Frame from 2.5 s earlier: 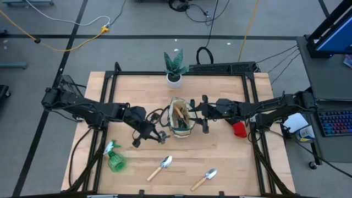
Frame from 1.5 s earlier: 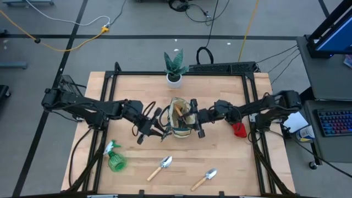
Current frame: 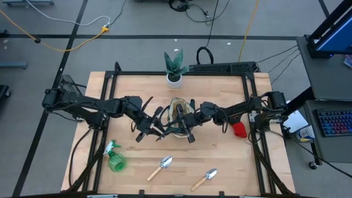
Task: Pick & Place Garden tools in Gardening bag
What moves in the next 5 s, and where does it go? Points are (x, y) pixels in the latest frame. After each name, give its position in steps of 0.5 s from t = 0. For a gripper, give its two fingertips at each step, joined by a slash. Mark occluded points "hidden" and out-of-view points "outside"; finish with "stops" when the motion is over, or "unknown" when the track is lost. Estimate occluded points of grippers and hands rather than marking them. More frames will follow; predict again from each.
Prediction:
dark green pruning shears: (163, 135) (162, 134) (161, 134) (162, 136) (167, 124) (170, 122) (174, 117) (177, 110) (180, 109) (181, 109) (182, 109)
robot's left gripper: (166, 134)/(164, 136) (166, 133)/(165, 135) (168, 130)/(165, 135) (167, 125)/(165, 129) (167, 118)/(166, 123) (166, 111)/(166, 117) (161, 107)/(161, 111) stops
robot's right gripper: (169, 132)/(167, 127) (168, 132)/(167, 128) (168, 131)/(167, 128) (169, 131)/(168, 128) (176, 122)/(176, 120) (182, 115)/(182, 113) (184, 117)/(185, 115) (187, 112)/(189, 110) (192, 110)/(193, 109) (193, 116)/(195, 114) (194, 112)/(196, 110)

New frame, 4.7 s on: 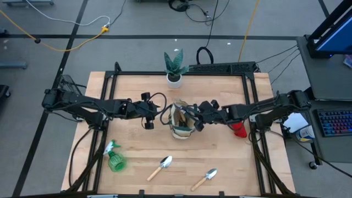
dark green pruning shears: (181, 110) (183, 108) (184, 106) (182, 109) (183, 111) (183, 111) (181, 111) (177, 111) (179, 112) (185, 115) (189, 113)
robot's left gripper: (161, 107)/(161, 112) (161, 107)/(162, 111) (162, 106)/(163, 111) (165, 105)/(166, 109) (165, 105)/(166, 109) (165, 104)/(166, 109) (165, 104)/(166, 109) (165, 104)/(166, 109) (165, 104)/(166, 109) (165, 104)/(166, 109) (164, 100)/(166, 105)
robot's right gripper: (195, 113)/(196, 112) (196, 111)/(197, 110) (197, 110)/(198, 109) (194, 116)/(196, 115) (197, 113)/(198, 112) (199, 114)/(200, 113) (192, 115)/(194, 115) (187, 116)/(188, 115) (193, 118)/(195, 116) (197, 119)/(198, 118) (201, 117)/(202, 116)

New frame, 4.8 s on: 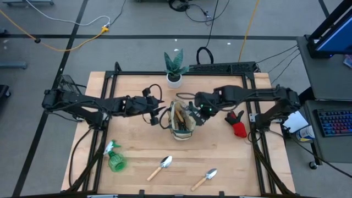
dark green pruning shears: (190, 111) (186, 115) (183, 117) (180, 118) (179, 119) (179, 120) (179, 121) (179, 121) stops
robot's left gripper: (165, 101)/(166, 106) (164, 100)/(166, 105) (164, 100)/(166, 105) (164, 101)/(165, 105) (164, 101)/(165, 105) (163, 101)/(164, 106) (166, 108)/(165, 113) stops
robot's right gripper: (201, 116)/(203, 115) (196, 119)/(198, 118) (189, 116)/(191, 115) (186, 115)/(188, 114) (180, 113)/(184, 111) (181, 125)/(183, 122) (189, 110)/(192, 107) (187, 115)/(190, 112) (188, 113)/(189, 112) (189, 112)/(192, 108) (187, 113)/(187, 113)

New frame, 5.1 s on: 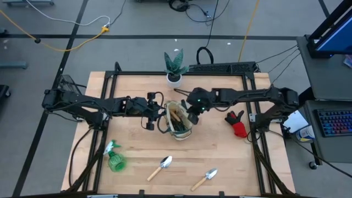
robot's left gripper: (166, 109)/(166, 114) (166, 109)/(166, 114) (166, 109)/(166, 114) (166, 109)/(166, 114) (166, 109)/(166, 114) (166, 109)/(166, 114) (166, 113)/(166, 118) (162, 129)/(162, 134) (159, 141)/(159, 146) (158, 158)/(159, 162) (159, 165)/(160, 170)
robot's right gripper: (187, 111)/(187, 111) (189, 106)/(190, 106) (187, 111)/(190, 107) (185, 113)/(185, 112) (184, 110)/(184, 110) (185, 111)/(185, 111) (185, 113)/(186, 111) (185, 114)/(186, 109) (186, 112)/(186, 108) (187, 122)/(186, 117) (187, 123)/(186, 117)

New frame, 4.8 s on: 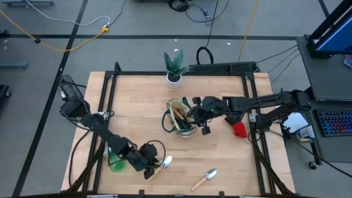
wide trowel with wooden handle: (160, 168) (160, 168) (160, 168) (160, 168) (160, 168) (161, 169) (159, 159) (157, 146) (161, 130) (166, 123) (172, 120)
robot's left gripper: (159, 163)/(160, 167) (160, 166)/(161, 171) (157, 167)/(158, 172) (157, 168)/(158, 172) (156, 169)/(157, 174) (154, 167)/(154, 170) (156, 159)/(156, 162) (154, 142)/(153, 145) (159, 125)/(158, 127) (172, 112)/(171, 114) (177, 109)/(176, 110)
robot's right gripper: (187, 123)/(186, 117) (187, 122)/(186, 117) (187, 122)/(185, 117) (187, 122)/(185, 117) (187, 122)/(185, 117) (187, 122)/(185, 117) (186, 122)/(184, 117) (188, 127)/(186, 122) (187, 126)/(186, 120) (188, 129)/(188, 123) (198, 127)/(198, 122)

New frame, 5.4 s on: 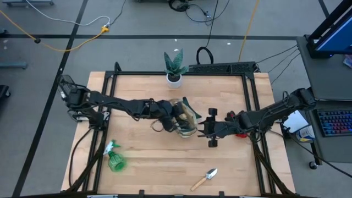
robot's left gripper: (184, 112)/(182, 113) (182, 114)/(180, 115) (176, 120)/(174, 121) (177, 122)/(174, 124) (179, 118)/(175, 123) (182, 119)/(179, 124) (182, 117)/(179, 122) (169, 113)/(167, 120) (161, 119)/(159, 126) (160, 122)/(158, 129) (157, 125)/(155, 132)

